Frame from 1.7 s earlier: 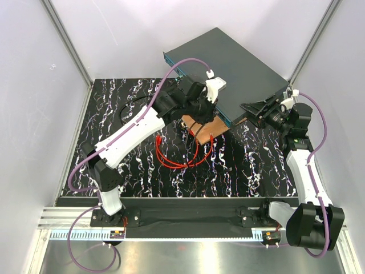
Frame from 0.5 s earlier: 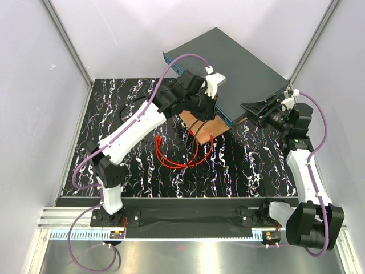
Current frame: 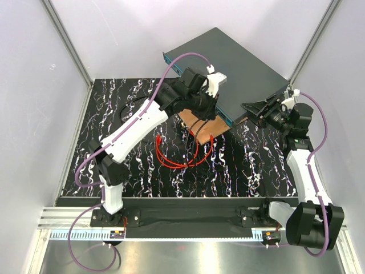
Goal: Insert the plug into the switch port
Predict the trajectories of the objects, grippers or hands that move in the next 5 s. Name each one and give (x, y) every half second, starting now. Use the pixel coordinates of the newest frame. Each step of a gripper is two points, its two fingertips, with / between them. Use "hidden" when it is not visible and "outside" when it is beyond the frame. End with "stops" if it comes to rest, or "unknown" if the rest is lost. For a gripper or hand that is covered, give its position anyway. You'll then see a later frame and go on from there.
red network cable: (185, 156) (185, 156) (185, 156) (185, 156) (185, 156) (185, 156) (183, 156) (172, 149) (149, 156) (157, 165) (178, 164)
robot's left gripper: (214, 117)/(215, 117) (215, 116)/(216, 117) (205, 111)/(213, 120) (153, 128)/(162, 136) (148, 141)/(157, 142) (151, 146)/(159, 145) (157, 147)/(157, 147) (153, 109)/(153, 109) (144, 127)/(144, 127) (148, 131)/(148, 131) (184, 131)/(184, 131)
robot's right gripper: (242, 105)/(244, 112) (242, 105)/(244, 112) (241, 106)/(243, 113) (239, 105)/(245, 115) (244, 108)/(256, 115) (248, 114)/(263, 118) (248, 114)/(263, 118) (248, 113)/(264, 117) (248, 110)/(263, 114) (243, 108)/(254, 106) (222, 114)/(225, 112)

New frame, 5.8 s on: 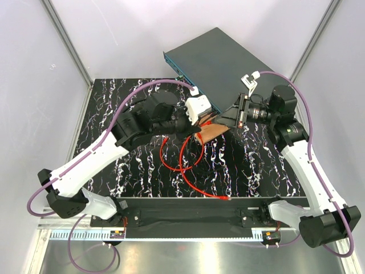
red network cable: (200, 163) (200, 162) (201, 161) (200, 158) (203, 161) (207, 159) (209, 157) (208, 159) (212, 161) stops
robot's left gripper: (201, 129)/(201, 129) (201, 125)/(204, 130) (205, 122)/(208, 127) (207, 126)/(207, 126) (205, 132)/(205, 133) (208, 133)/(208, 133) (208, 125)/(209, 125) (207, 131)/(207, 131) (211, 130)/(211, 130) stops
robot's right gripper: (211, 120)/(212, 120) (212, 121)/(212, 121) (211, 122)/(211, 122) (211, 123)/(211, 123) (221, 115)/(227, 117) (243, 114)/(255, 121) (240, 108)/(251, 116) (240, 111)/(249, 110) (224, 121)/(226, 120) (219, 122)/(220, 123) (219, 123)/(219, 123)

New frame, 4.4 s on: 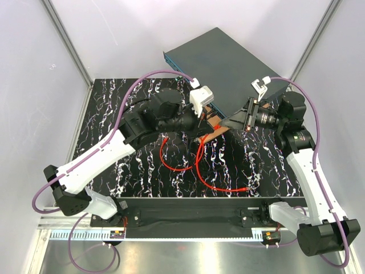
red network cable: (214, 163) (214, 160) (212, 162) (211, 161) (210, 159) (209, 157) (211, 154) (213, 153) stops
robot's left gripper: (214, 130)/(214, 130) (213, 129)/(214, 130) (211, 127)/(213, 129) (211, 129)/(212, 130) (208, 134)/(208, 134) (206, 130)/(206, 130) (207, 128)/(207, 128) (210, 126)/(210, 126) stops
robot's right gripper: (219, 123)/(221, 123) (219, 123)/(219, 123) (218, 122)/(218, 122) (218, 122)/(218, 122) (227, 111)/(235, 116) (244, 110)/(257, 117) (241, 105)/(252, 113) (239, 104)/(248, 113) stops

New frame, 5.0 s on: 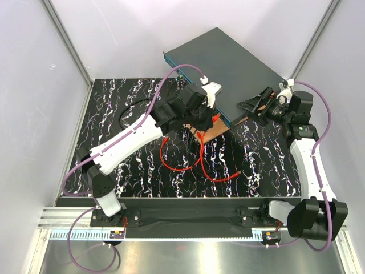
robot's left gripper: (211, 125)/(211, 125) (213, 123)/(213, 123) (215, 125)/(215, 125) (212, 123)/(212, 123) (214, 122)/(214, 122) (215, 122)/(215, 122) (191, 104)/(199, 112) (153, 138)/(161, 145) (155, 146)/(162, 149) (160, 143)/(165, 145) (162, 147)/(162, 147)
robot's right gripper: (238, 104)/(246, 113) (239, 106)/(245, 113) (239, 106)/(243, 114) (239, 106)/(242, 114) (239, 106)/(242, 113) (240, 106)/(243, 113) (239, 107)/(243, 115) (242, 105)/(251, 114) (246, 104)/(259, 110) stops

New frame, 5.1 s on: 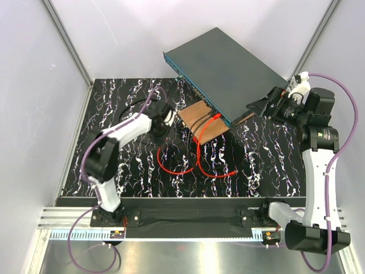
red network cable: (179, 158) (164, 163) (157, 176) (187, 170) (211, 166) (215, 165) (211, 160) (210, 165) (208, 163) (207, 163) (209, 166)
robot's left gripper: (161, 146)/(161, 146) (152, 138)/(152, 138) (145, 150)/(145, 150) (178, 136)/(178, 136) (201, 132)/(201, 132) (206, 132)/(206, 132) (205, 129)/(208, 135) (203, 127)/(205, 133) (204, 126)/(206, 131) (205, 130)/(205, 130) (203, 136)/(203, 136)
robot's right gripper: (248, 106)/(262, 111) (248, 104)/(262, 109) (242, 102)/(251, 104) (224, 118)/(227, 115) (213, 125)/(217, 121) (210, 126)/(212, 124) (211, 126)/(211, 126) (210, 124)/(210, 124) (210, 124)/(210, 124) (210, 124)/(210, 124) (225, 112)/(233, 117)

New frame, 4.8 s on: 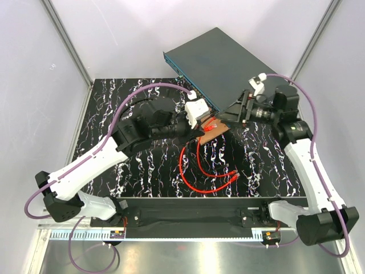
red network cable: (206, 164) (214, 170) (217, 163) (215, 158) (217, 155) (219, 154) stops
robot's left gripper: (204, 132)/(204, 132) (209, 141)/(210, 141) (211, 133)/(212, 133) (209, 128)/(210, 129) (212, 127)/(212, 128) (213, 125)/(213, 126) (213, 125)/(213, 125) (214, 123)/(214, 124) stops
robot's right gripper: (216, 116)/(221, 120) (244, 110)/(256, 119) (241, 108)/(251, 117) (240, 107)/(244, 114) stops

